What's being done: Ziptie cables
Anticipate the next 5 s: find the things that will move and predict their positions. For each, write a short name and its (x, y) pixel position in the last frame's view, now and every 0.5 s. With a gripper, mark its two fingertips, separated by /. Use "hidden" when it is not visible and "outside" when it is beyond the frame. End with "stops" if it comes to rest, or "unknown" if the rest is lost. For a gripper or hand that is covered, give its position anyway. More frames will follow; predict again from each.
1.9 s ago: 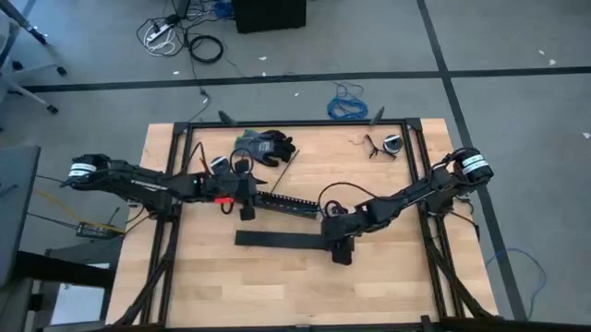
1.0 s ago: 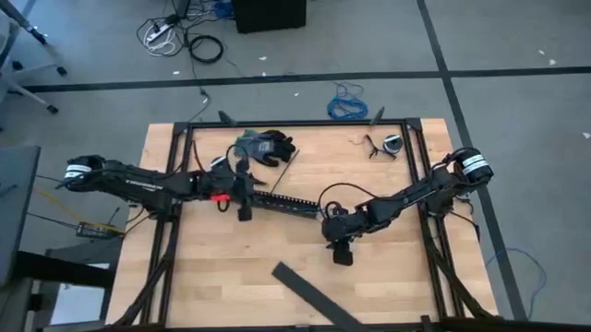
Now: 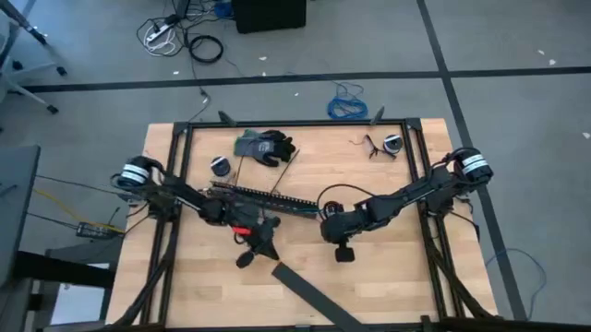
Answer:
flat black duct cover: (320, 301) (322, 299) (321, 290) (318, 273) (318, 264) (320, 257) (319, 238) (318, 229) stops
left gripper: (279, 258)/(275, 259) (282, 258)/(275, 263) (284, 250)/(276, 258) (283, 234)/(275, 242) (281, 226)/(274, 235) (280, 226)/(274, 235) (278, 226)/(274, 236) (275, 226)/(271, 236) (272, 207)/(268, 216) (269, 184)/(262, 193) (270, 179)/(266, 187)
right gripper: (325, 227)/(326, 242) (327, 230)/(328, 245) (326, 236)/(328, 250) (324, 250)/(325, 263) (325, 261)/(323, 272) (327, 254)/(323, 266) (327, 233)/(327, 245) (330, 221)/(331, 234) (327, 220)/(328, 234) (321, 219)/(322, 234) (319, 220)/(320, 234)

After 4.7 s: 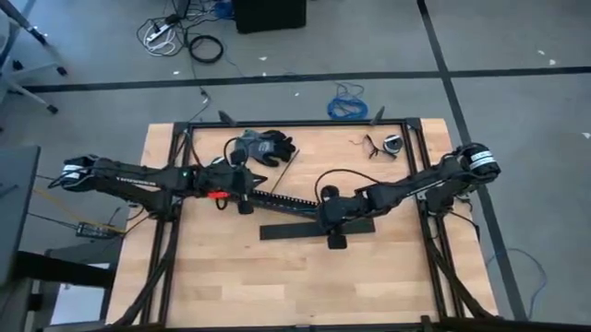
flat black duct cover: (318, 229) (318, 229) (315, 231) (314, 231) (316, 236) (318, 242) stops
left gripper: (268, 178)/(259, 187) (272, 180)/(271, 186) stops
right gripper: (319, 219)/(320, 233) (319, 220)/(319, 234) (316, 222)/(317, 236) (315, 223)/(316, 237) (318, 228)/(319, 242) (322, 233)/(322, 246) (319, 233)/(319, 246) stops

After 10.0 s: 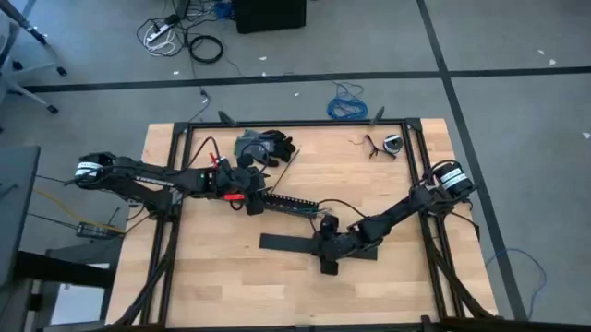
flat black duct cover: (319, 247) (319, 247) (320, 244) (322, 232) (322, 217) stops
left gripper: (272, 175)/(273, 187) (272, 175)/(273, 187) (272, 175)/(273, 187) (269, 173)/(270, 185) (269, 173)/(270, 185) (274, 180)/(271, 194) (276, 181)/(271, 196) (277, 188)/(272, 201) (277, 191)/(272, 205) stops
right gripper: (314, 239)/(311, 255) (314, 239)/(311, 255) (315, 236)/(313, 252) (317, 224)/(315, 240) (318, 209)/(316, 224) (319, 203)/(317, 219) stops

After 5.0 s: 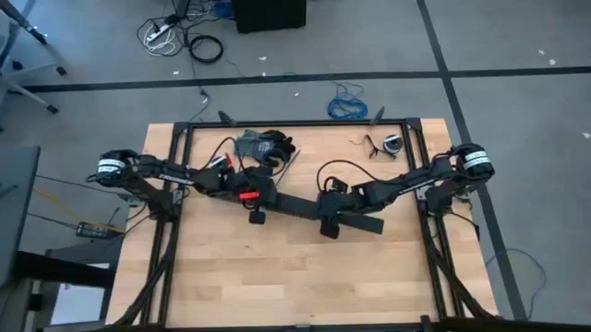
flat black duct cover: (321, 213) (322, 213) (323, 213) (324, 213) (324, 214) (325, 213) (325, 212) (325, 212) (327, 214) (331, 221) (335, 228)
black zip tie: (284, 172) (284, 172) (284, 172) (285, 172) (285, 172) (285, 172) (285, 172) (286, 172) (287, 172) (292, 177) (297, 181)
left gripper: (275, 191)/(271, 206) (275, 191)/(271, 206) (276, 193)/(272, 207) (277, 193)/(273, 207) (279, 193)/(275, 207) (280, 193)/(276, 207) (280, 193)/(276, 207) (280, 193)/(276, 207) (279, 192)/(276, 206) (268, 189)/(265, 202) (258, 186)/(254, 199)

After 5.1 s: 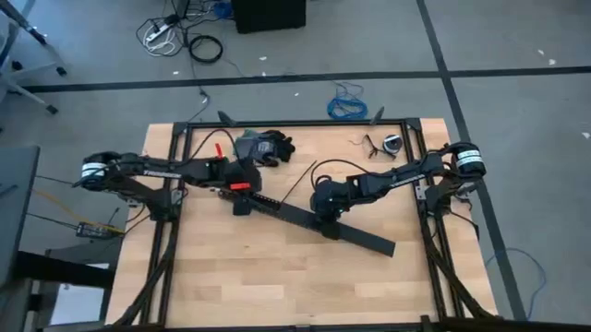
flat black duct cover: (336, 230) (336, 230) (336, 230) (336, 226) (336, 216) (341, 190) (342, 191) (342, 194) stops
black zip tie: (298, 182) (298, 182) (298, 182) (297, 180) (295, 178) (288, 172) stops
left gripper: (256, 185)/(252, 198) (256, 187)/(252, 200) (258, 191)/(254, 205) (260, 193)/(255, 208) (260, 195)/(257, 209) (261, 199)/(261, 213) (262, 198)/(262, 212) (263, 198)/(262, 212) (264, 198)/(263, 212) (267, 199)/(266, 213) (270, 199)/(269, 213)
right gripper: (319, 215)/(315, 230) (319, 215)/(315, 230) (319, 215)/(315, 230) (317, 211)/(313, 226) (312, 203)/(310, 219) (309, 190)/(312, 205) (311, 189)/(313, 205) (308, 192)/(310, 207) stops

